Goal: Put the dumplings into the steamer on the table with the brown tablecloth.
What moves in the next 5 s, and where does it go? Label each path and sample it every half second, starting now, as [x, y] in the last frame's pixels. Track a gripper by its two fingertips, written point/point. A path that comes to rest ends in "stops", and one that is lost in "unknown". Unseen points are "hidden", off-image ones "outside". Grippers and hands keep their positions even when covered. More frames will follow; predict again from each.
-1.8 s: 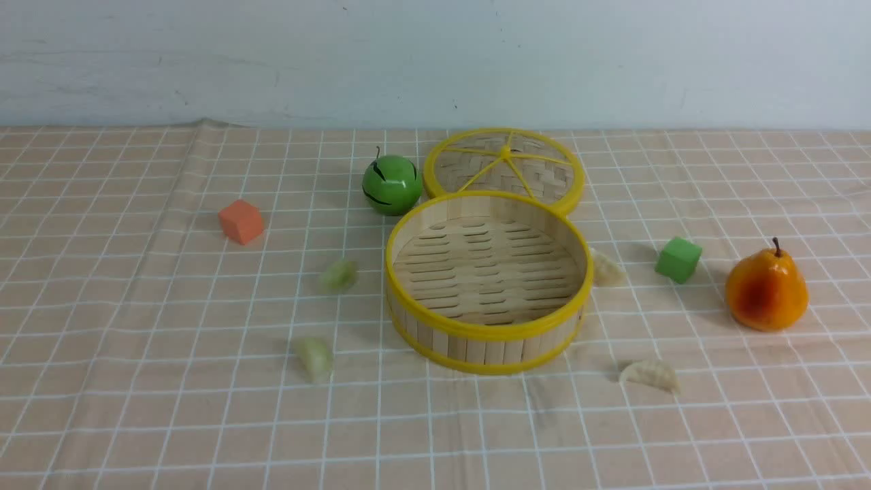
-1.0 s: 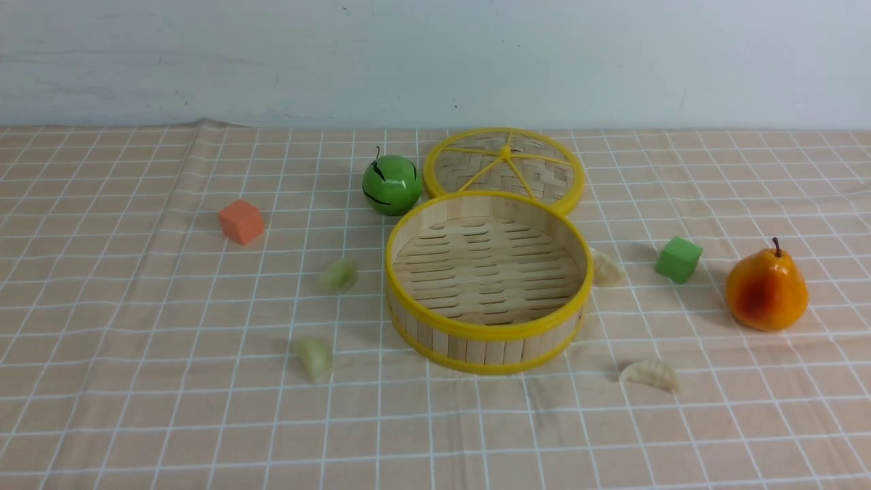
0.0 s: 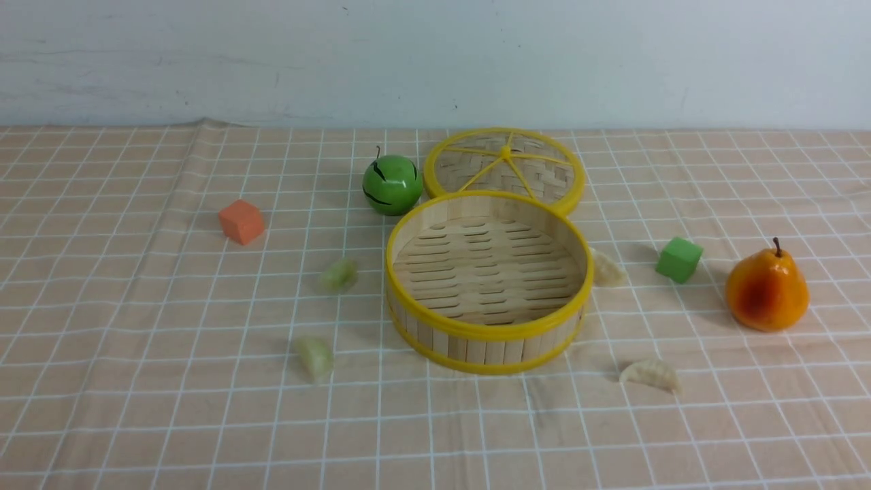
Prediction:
green dumpling: [338, 276] [338, 276] [338, 276] [338, 276] [338, 276] hidden [323, 227] hidden [452, 256] stops
robot's left gripper: outside outside [109, 235]/[109, 235] [315, 287]/[315, 287] [329, 245]/[358, 252] [319, 273]/[349, 279] [317, 219]/[341, 220] [437, 258]/[460, 260] [374, 206]/[428, 215] [297, 343]/[354, 350] [296, 346]/[329, 349]
robot's right gripper: outside outside outside [782, 459]/[783, 459] [771, 461]/[772, 461] [761, 460]/[763, 460] [757, 460]/[760, 459] [756, 455]/[760, 454] stops

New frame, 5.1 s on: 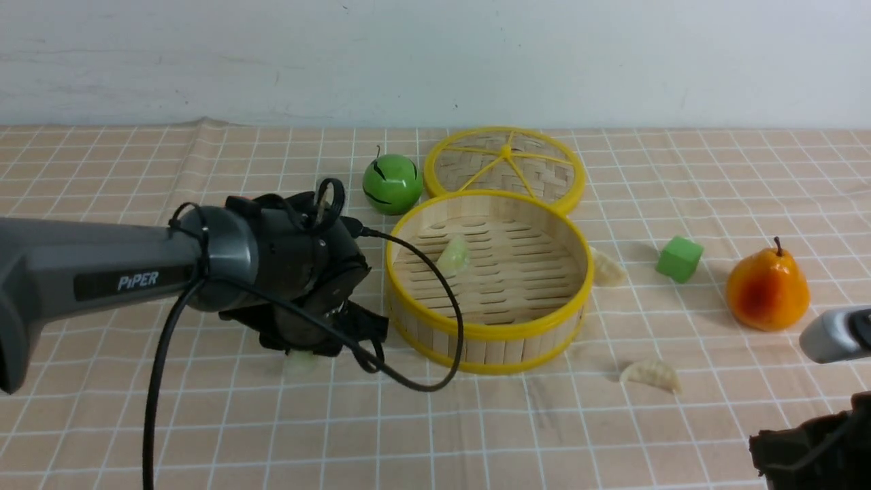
green dumpling: [306, 354] [442, 249] [456, 307] [456, 308] stops
white dumpling: [606, 270] [606, 270] [606, 270] [606, 270] [606, 270] [606, 270] [605, 270] [603, 270] [612, 255] [597, 240] [523, 250]
robot's left gripper: [296, 340]/[320, 343] [435, 231]/[460, 230] [444, 297]/[481, 298] [382, 113]/[400, 115] [94, 394]/[94, 394] [83, 451]/[83, 451] [106, 426]/[106, 426] [112, 430]/[112, 430] [121, 433]/[121, 433] [123, 423]/[124, 424] [124, 423]/[126, 424]
robot's right gripper: [755, 453]/[762, 451] [754, 449]/[763, 447] [753, 444]/[764, 442] [729, 373]/[741, 370] [611, 260]/[640, 248] [589, 279]/[615, 266] [609, 216]/[609, 216] [603, 255]/[621, 249] [585, 277]/[604, 271] [565, 199]/[584, 192] [488, 265]/[510, 252]

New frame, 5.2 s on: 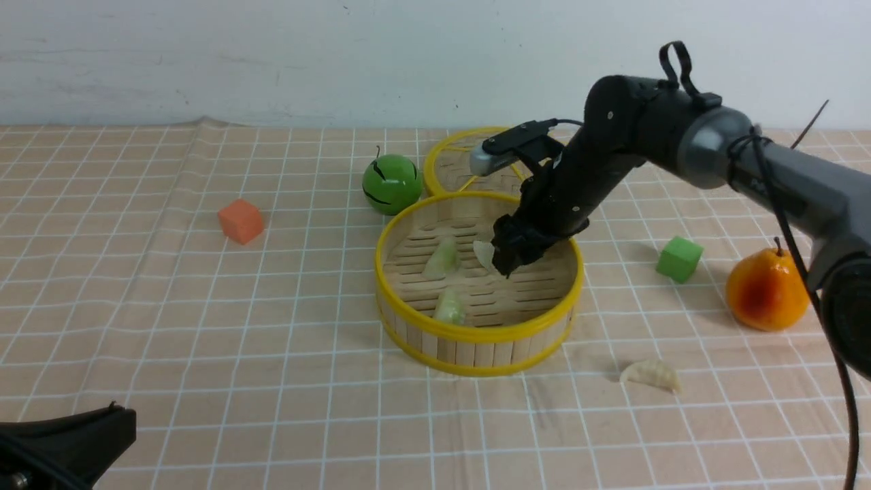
white dumpling: [651, 376] [654, 377] [658, 367] [663, 342] [542, 284] [497, 300] [489, 299] stops
robot's right gripper: [502, 266]/[535, 246] [615, 305]/[658, 285] [632, 380]/[658, 366] [646, 364]/[660, 356] [535, 250]/[549, 243] [490, 301]/[519, 286] [766, 80]/[781, 73] outside [856, 413]/[857, 412] outside outside

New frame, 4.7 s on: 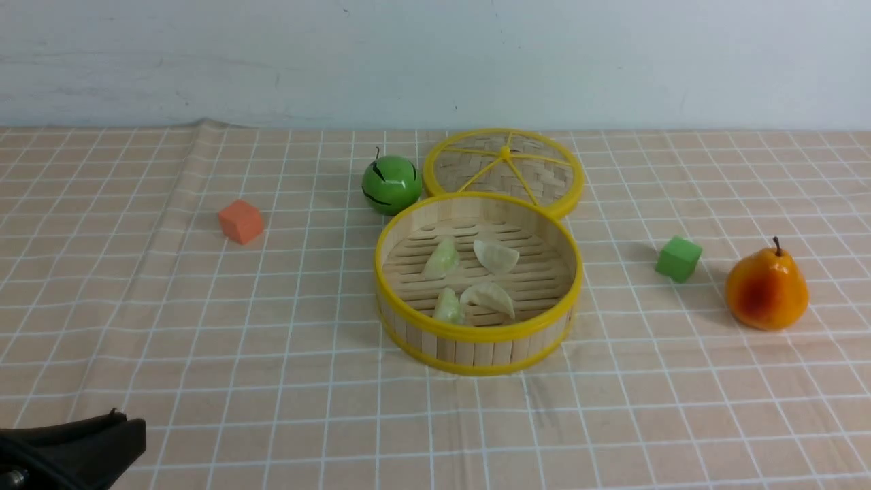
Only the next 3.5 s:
robot's left gripper: [125, 433]/[139, 438] [123, 434]/[140, 440] [123, 435]/[140, 441] [36, 486]/[53, 488] outside stops

